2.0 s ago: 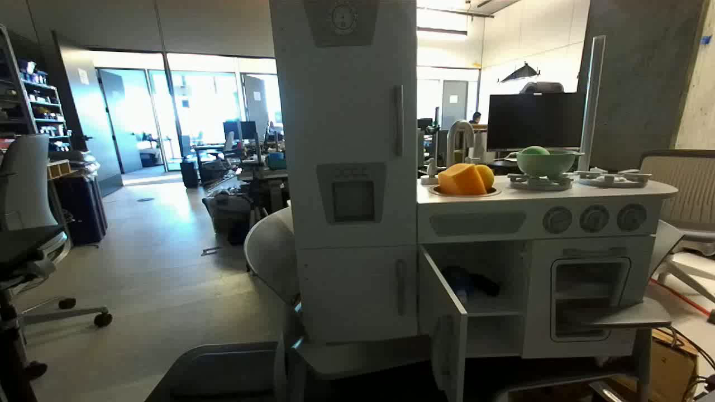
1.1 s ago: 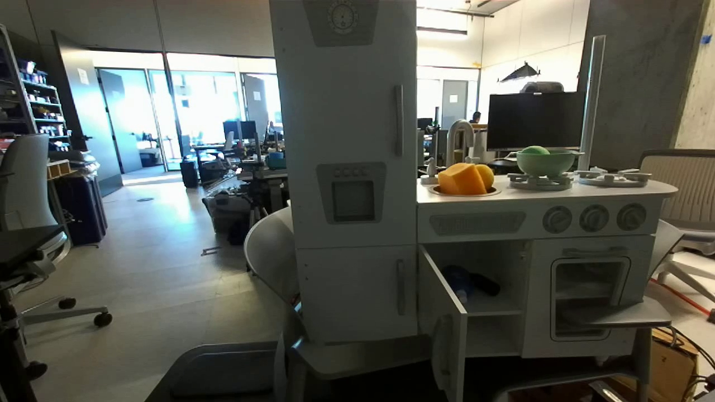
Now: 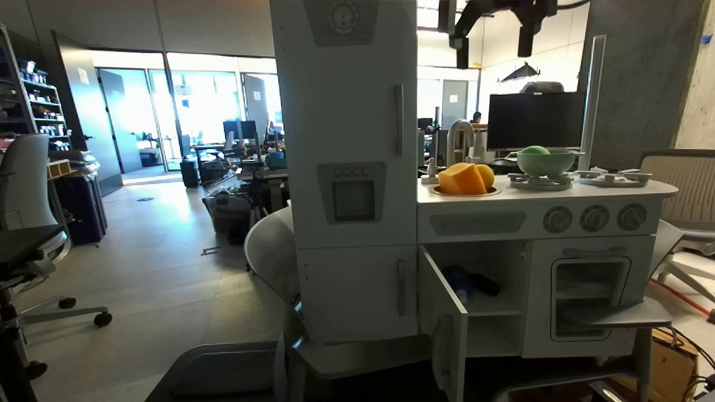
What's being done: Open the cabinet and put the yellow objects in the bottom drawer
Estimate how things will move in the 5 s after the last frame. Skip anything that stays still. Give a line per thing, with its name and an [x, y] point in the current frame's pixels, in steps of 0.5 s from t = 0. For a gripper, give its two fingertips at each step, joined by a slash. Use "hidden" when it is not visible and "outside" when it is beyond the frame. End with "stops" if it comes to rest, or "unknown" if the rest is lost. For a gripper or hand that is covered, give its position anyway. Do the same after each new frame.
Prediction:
tall white cabinet door: [349, 118] [349, 118] [349, 118] [349, 118] [349, 118] [349, 118] [349, 118] [349, 118] [346, 122] [336, 129] [316, 136]
gripper: [522, 57]/[466, 69] [475, 89]/[424, 101] [448, 101]/[399, 112] [434, 109]/[387, 120] [415, 109]/[369, 119] [416, 110]/[371, 119] [408, 127]/[387, 132] [407, 132]/[397, 135] [401, 133]/[390, 136] [379, 140]/[360, 144] [345, 161]/[271, 191]

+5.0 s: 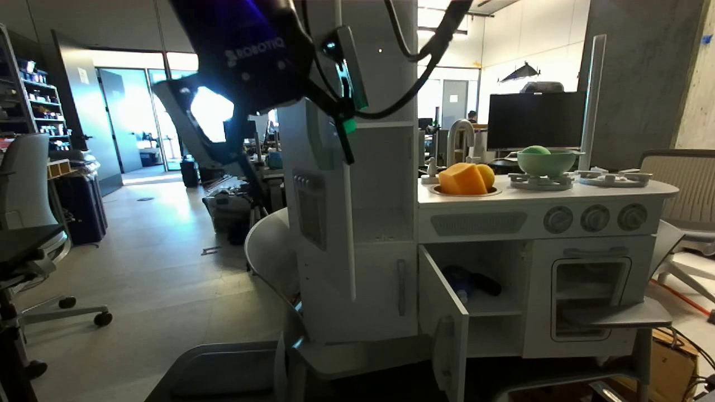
tall white cabinet door: [316, 136] [263, 142] [212, 137] [195, 132] stops
gripper: [345, 161]/[271, 191] [402, 18]/[307, 59] outside [586, 42]/[548, 64] [547, 110]/[513, 130] [538, 141]/[504, 158] [508, 158]/[475, 172] [496, 159]/[462, 171] [482, 172]/[449, 182] [474, 176]/[442, 184] [460, 183]/[446, 186]

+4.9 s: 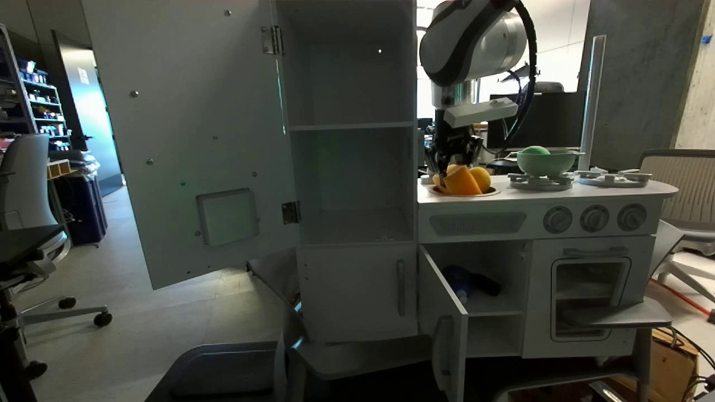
yellow-orange sponge: [458, 183] [456, 178] [453, 173] [464, 156] [484, 131] [491, 109] [449, 98] [407, 86] [394, 125] [388, 177] [364, 202]
round yellow fruit: [477, 180] [478, 179] [480, 179] [477, 183] [472, 191] [468, 198] stops
gripper: [461, 182]/[445, 187] [453, 183]/[450, 184] [452, 171]/[448, 172] [449, 153]/[445, 154] [458, 136]/[454, 136] [495, 97]/[492, 98] [424, 70]/[421, 71] [395, 62]/[391, 64] [409, 117]/[405, 122] [385, 170]/[382, 175] [348, 190]/[346, 195]

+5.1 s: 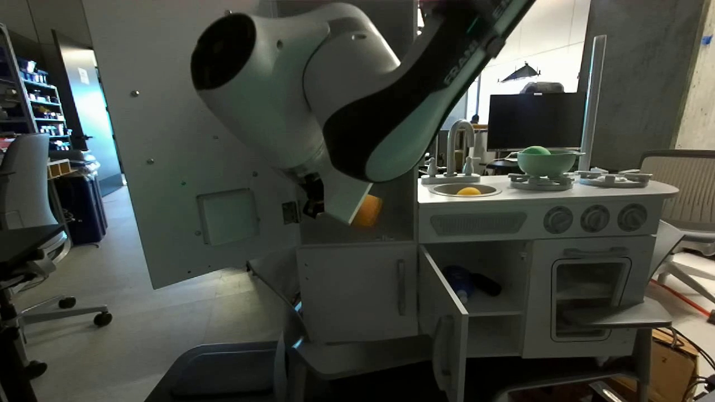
yellow-orange sponge: [356, 207] [352, 214] [350, 216] [347, 220] stops
gripper: [344, 196]/[342, 200] [344, 196]/[342, 200] [350, 186]/[345, 197] [350, 179]/[336, 209] [336, 179]/[321, 214] [328, 167]/[315, 204] [362, 146]/[357, 182] [421, 107]/[428, 136] [530, 75]/[537, 98] [551, 112]/[536, 133] [494, 149]/[469, 165]

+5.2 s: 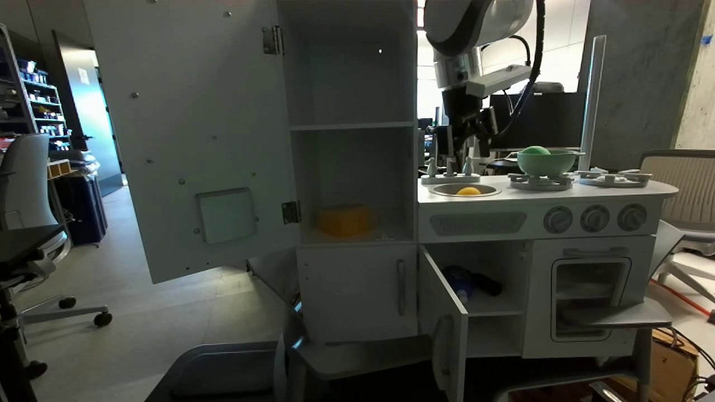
round yellow fruit: [468, 198] [468, 198] [468, 198] [468, 198] [468, 198] [468, 198] [465, 198] [461, 184] [466, 154] [500, 119] [518, 110]
gripper: [485, 157]/[459, 172] [488, 174]/[463, 189] [485, 185]/[461, 200] [482, 185]/[458, 200] [481, 192]/[458, 206] [480, 200]/[462, 211] [473, 210]/[466, 215] [467, 194]/[462, 197] [471, 163]/[467, 166] [498, 132]/[499, 134] [552, 92]/[560, 93]

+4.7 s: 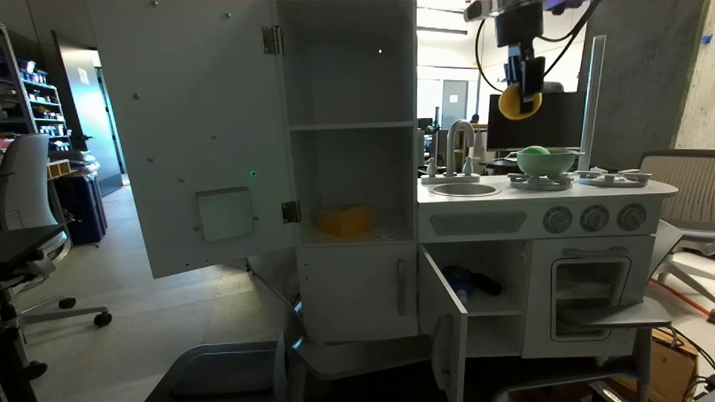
round yellow fruit: [520, 102] [516, 117] [513, 132] [476, 151] [444, 183] [405, 218] [360, 203] [360, 216] [372, 217] [385, 217] [390, 218]
gripper: [524, 113]/[528, 114] [554, 90]/[564, 91] [518, 139]/[530, 146] [479, 160]/[485, 172] [445, 176]/[446, 188] [407, 221]/[406, 232] [368, 193]/[365, 203] [359, 205]/[357, 214] [368, 192]/[366, 201] [377, 189]/[374, 206] [373, 176]/[365, 211]

